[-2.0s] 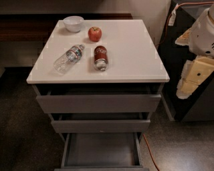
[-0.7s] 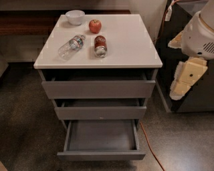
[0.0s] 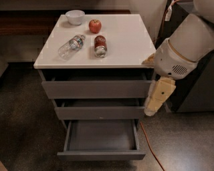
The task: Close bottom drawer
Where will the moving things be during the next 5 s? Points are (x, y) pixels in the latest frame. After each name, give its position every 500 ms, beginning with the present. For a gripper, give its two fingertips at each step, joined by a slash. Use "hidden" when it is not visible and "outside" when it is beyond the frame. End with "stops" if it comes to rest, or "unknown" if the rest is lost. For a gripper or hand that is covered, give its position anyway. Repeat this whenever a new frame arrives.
robot gripper with yellow fingers: (143, 63)/(149, 114) (131, 78)/(137, 129) (120, 90)/(126, 144) (113, 98)/(118, 154) (106, 105)/(111, 163) (107, 109)/(108, 162) (105, 113)/(105, 161) (103, 116)/(103, 160) (103, 118)/(103, 161) (103, 121)/(104, 162) (103, 124)/(105, 161)

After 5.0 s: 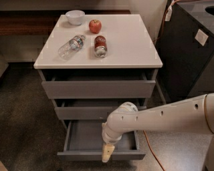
robot gripper with yellow fingers: (103, 124)/(105, 161) (102, 126)/(104, 162) (102, 129)/(103, 163) (102, 131)/(103, 164) (101, 131)/(103, 164) (101, 131)/(102, 162) (100, 132)/(102, 162) (99, 134)/(101, 163) (98, 135)/(101, 164) (97, 139)/(100, 168) (99, 140)/(101, 168)

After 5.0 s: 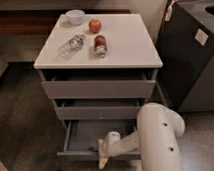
gray drawer: (102, 139) (102, 139) (102, 138) (102, 137) (102, 136) (102, 135) (102, 133) (102, 133) (102, 131) (102, 130) (102, 128)
robot gripper with yellow fingers: (99, 140)/(101, 168) (100, 140)/(101, 166) (101, 145)/(102, 160) (102, 148)/(103, 154) (103, 146)/(103, 153) (103, 145)/(103, 152) (104, 142)/(104, 149) (104, 142)/(104, 148) (105, 140)/(105, 146) (106, 135)/(106, 145) (108, 124)/(109, 146)

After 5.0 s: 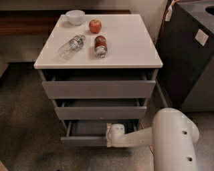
robot gripper with yellow fingers: (108, 124)/(109, 146) (108, 125)/(109, 152) (106, 131)/(107, 149) (106, 137)/(106, 143) (105, 139)/(106, 142) (105, 139)/(105, 142) (105, 139)/(105, 142) (106, 139)/(106, 142) (106, 141)/(106, 144) (103, 137)/(105, 154) (101, 134)/(104, 162)

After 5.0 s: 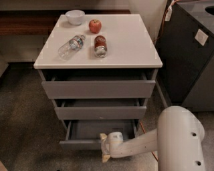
gray drawer: (101, 131) (101, 131) (101, 131) (101, 131) (101, 131) (101, 129) (101, 127) (101, 125) (101, 123) (101, 121) (101, 119)
robot gripper with yellow fingers: (101, 134)/(104, 162) (101, 142)/(102, 155) (101, 147)/(102, 150) (103, 145)/(103, 148) (105, 144)/(105, 146) (107, 141)/(107, 144) (108, 138)/(109, 141) (109, 136)/(110, 138) (110, 133)/(110, 136) (111, 130)/(111, 133) (111, 128)/(111, 131)

